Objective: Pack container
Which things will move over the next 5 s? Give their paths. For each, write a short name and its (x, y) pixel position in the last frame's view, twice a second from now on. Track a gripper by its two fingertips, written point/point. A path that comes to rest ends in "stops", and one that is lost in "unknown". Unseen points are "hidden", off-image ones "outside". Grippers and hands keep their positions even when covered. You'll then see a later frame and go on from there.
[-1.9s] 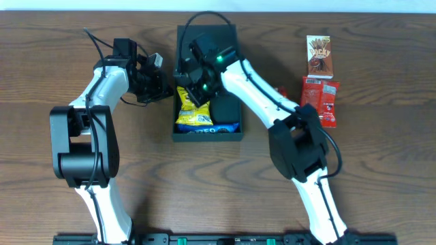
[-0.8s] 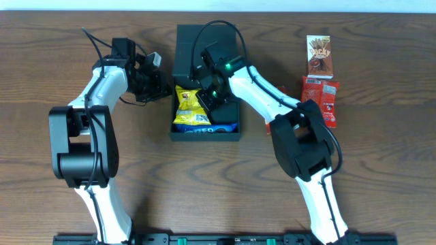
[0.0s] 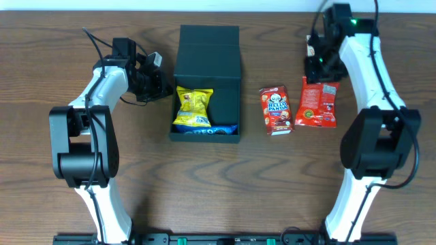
red snack bag: (317, 102) (317, 102) (294, 84) (270, 66) (250, 72) (233, 96) (222, 110) stops
robot's left gripper: (173, 92)/(174, 91) (172, 92)/(174, 91) (173, 91)/(173, 91) (155, 89)/(157, 88) (154, 87)/(157, 86) stops
robot's right gripper: (307, 84)/(319, 83) (319, 100)/(337, 102) (321, 105)/(321, 105) (301, 68)/(301, 68) (232, 88)/(232, 88) (226, 105)/(226, 105) (224, 101)/(240, 98) (227, 93)/(227, 93) (226, 115)/(226, 115) (227, 93)/(227, 93) (232, 109)/(232, 109)

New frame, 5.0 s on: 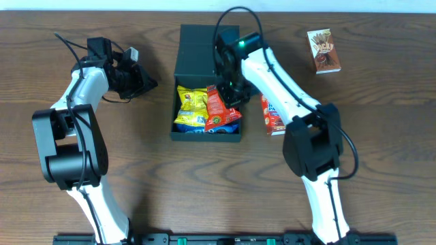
robot's right gripper: (232, 109)/(232, 109) (231, 111)/(231, 111) (224, 100)/(224, 100) (229, 121)/(229, 121) (227, 112)/(227, 112) (224, 93)/(224, 93) (226, 104)/(226, 104) (223, 77)/(223, 77) (276, 83)/(306, 78) (266, 108)/(296, 104) (268, 115)/(288, 112)

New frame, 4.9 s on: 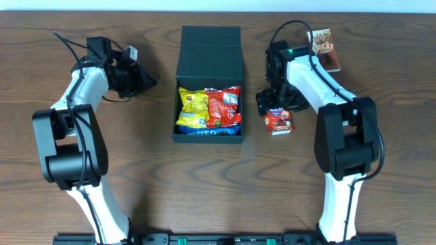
red Hello Panda box: (277, 110) (279, 110) (254, 59) (226, 80) (209, 96) (205, 99) (204, 98) (204, 96) stops
robot's left gripper: (152, 84)/(155, 82) (152, 84)/(155, 82) (133, 80)/(136, 77) (123, 80)/(126, 77) stops
robot's right gripper: (265, 116)/(291, 112) (270, 113)/(287, 110) (244, 68)/(261, 60) (204, 98)/(216, 78) (209, 100)/(213, 92) (204, 93)/(205, 93) (198, 105)/(198, 105) (199, 103)/(199, 103) (197, 98)/(197, 98) (204, 82)/(204, 82) (209, 86)/(209, 86)

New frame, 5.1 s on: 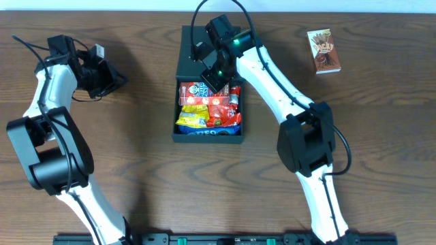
brown Pocky box: (324, 51) (324, 51) (324, 51) (324, 51) (324, 51) (319, 49) (272, 51) (221, 85) (209, 110) (209, 118) (210, 117)
robot's right gripper: (208, 85)/(208, 85) (219, 54)/(219, 54) (315, 38)/(348, 34) (312, 49)/(342, 47) (310, 56)/(337, 54) (309, 57)/(329, 55) (258, 38)/(276, 28) (207, 99)/(220, 83) (205, 127)/(214, 111) (210, 126)/(220, 106) (202, 119)/(202, 119)

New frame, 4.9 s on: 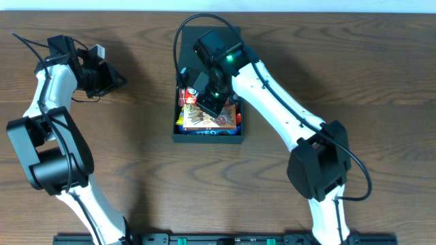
dark green box with hinged lid: (209, 85) (209, 85) (209, 85) (209, 85) (209, 85) (209, 85) (209, 85) (209, 84) (211, 77) (211, 76) (207, 82)
robot's left gripper: (120, 84)/(126, 81) (120, 84)/(126, 81) (121, 85)/(126, 82) (124, 83)/(128, 80) (150, 34)/(151, 34) (157, 31)/(157, 31) (168, 59)/(168, 59) (177, 64)/(177, 64) (181, 55)/(181, 54) (181, 42)/(181, 42) (184, 28)/(185, 28)
robot's right gripper: (201, 112)/(201, 112) (201, 125)/(201, 125) (201, 105)/(201, 105) (205, 113)/(205, 113) (257, 40)/(257, 40) (256, 59)/(256, 59) (253, 64)/(253, 64) (239, 64)/(239, 64) (233, 62)/(233, 62) (228, 55)/(228, 55) (225, 48)/(225, 48)

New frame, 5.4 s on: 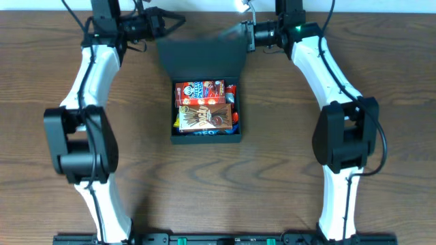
dark green box with hinged lid: (204, 87) (206, 111) stops
robot's left gripper: (184, 18)/(184, 18) (181, 29)/(181, 29) (201, 83)/(202, 83) (204, 104)/(204, 104) (215, 118)/(215, 119) (218, 121)/(218, 121) (213, 120)/(213, 120) (172, 123)/(172, 123) (154, 144)/(183, 166) (153, 144)/(182, 166) (101, 138)/(141, 147)
robot's right gripper: (214, 40)/(214, 40) (227, 47)/(227, 47) (267, 77)/(267, 77) (244, 133)/(244, 133) (239, 156)/(239, 156) (230, 146)/(230, 146) (243, 149)/(243, 149) (290, 158)/(290, 158) (275, 164)/(312, 160) stops

